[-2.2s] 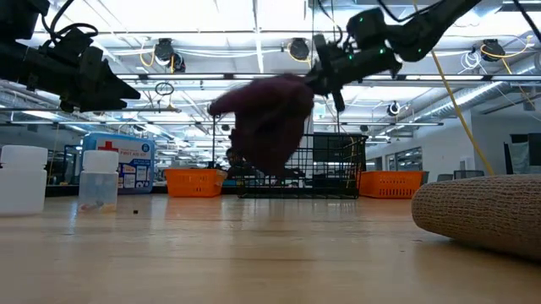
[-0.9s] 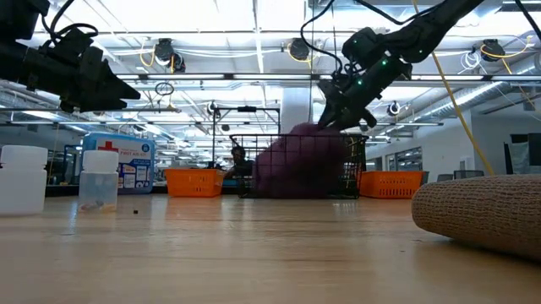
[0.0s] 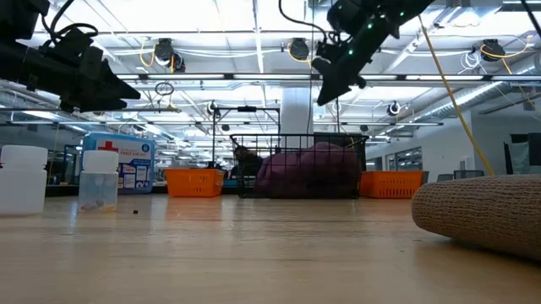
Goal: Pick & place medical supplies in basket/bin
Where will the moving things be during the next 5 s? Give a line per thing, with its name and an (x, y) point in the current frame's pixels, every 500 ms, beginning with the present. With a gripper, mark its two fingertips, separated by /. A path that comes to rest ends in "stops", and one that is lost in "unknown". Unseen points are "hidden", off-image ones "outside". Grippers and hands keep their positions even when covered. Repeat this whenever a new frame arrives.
robot's left gripper: (130, 104)/(142, 95) (130, 104)/(142, 95) (130, 104)/(142, 95) (130, 104)/(142, 95) (130, 105)/(142, 95) (130, 104)/(142, 95) (130, 105)/(142, 95) (133, 90)/(144, 71) stops
robot's right gripper: (323, 105)/(324, 105) (323, 163)/(323, 163) (320, 140)/(320, 140) (348, 64)/(348, 64) (386, 74)/(386, 74) (409, 75)/(409, 75) (415, 90)/(415, 90) (414, 94)/(414, 94) (427, 98)/(427, 98) (435, 89)/(435, 89) (435, 89)/(435, 89)

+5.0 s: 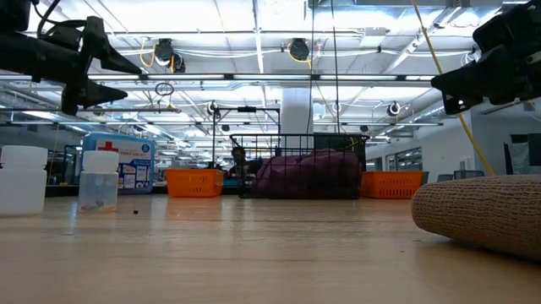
robot's left gripper: (130, 93)/(143, 70) (144, 34)/outside outside outside outside outside outside outside outside outside outside

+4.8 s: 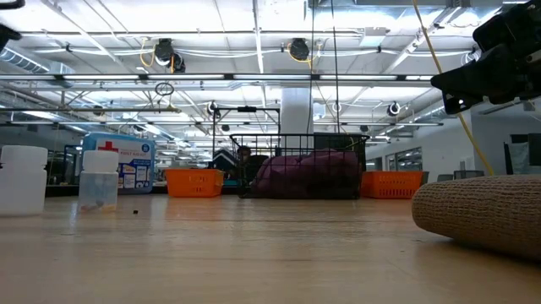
white plastic pill bottle: hidden hidden (42, 79) (157, 85) (233, 93) (229, 82) (216, 82) (205, 110) (201, 138) (198, 148) (191, 165)
robot's left gripper: outside outside (39, 64)/(58, 45) (181, 65)/(193, 44) (228, 90)/(236, 75) (222, 76)/(228, 66) (211, 64)/(218, 57) (199, 111)/(205, 109) (197, 134)/(203, 134) (194, 139)/(200, 138) (189, 162)/(195, 162)

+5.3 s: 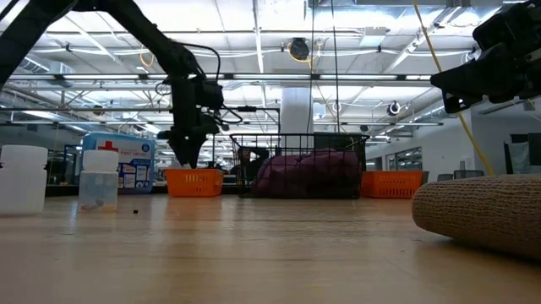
robot's left gripper: (186, 169)/(192, 168) (184, 171)/(192, 171) (185, 171)/(194, 170) (186, 164)/(196, 163) (192, 83)/(201, 78) (180, 8)/outside (139, 77)/(141, 64) (136, 121)/(131, 117) (127, 148)/(119, 142) (124, 148)/(111, 139) (123, 156)/(107, 149)

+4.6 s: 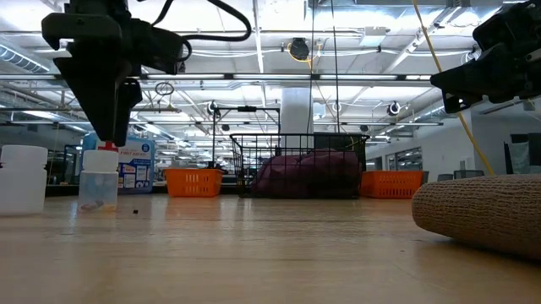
clear pill bottle with white cap: (99, 181) (99, 181) (99, 181) (99, 181) (98, 181) (96, 181) (96, 181) (101, 179) (121, 169) (142, 159) (170, 134)
robot's left gripper: (124, 148)/(111, 140) (124, 155)/(108, 150) (131, 161)/(117, 157) (126, 163)/(110, 160) (124, 162)/(112, 157) (115, 164)/(101, 160) (109, 177)/(95, 175) (111, 177)/(96, 174) (119, 176)/(109, 173) (147, 162)/(147, 158) (198, 122)/(203, 119)

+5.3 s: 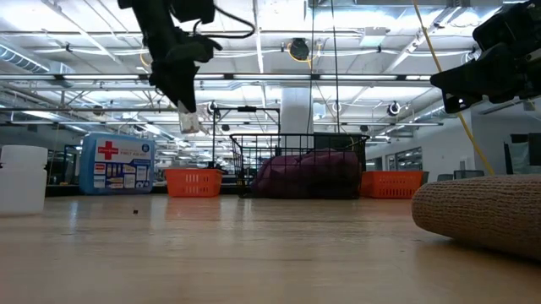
clear pill bottle with white cap: (188, 117) (196, 131) (203, 159) (203, 169) (205, 174) (205, 181) stops
robot's left gripper: (191, 114)/(196, 112) (201, 125)/(209, 123) (203, 158)/(212, 157) (203, 171)/(212, 171) (208, 173)/(217, 173) (208, 176)/(217, 176) (208, 176)/(218, 176) (207, 176)/(220, 177) (206, 157)/(218, 158) (192, 130)/(202, 130) (173, 112)/(181, 102)

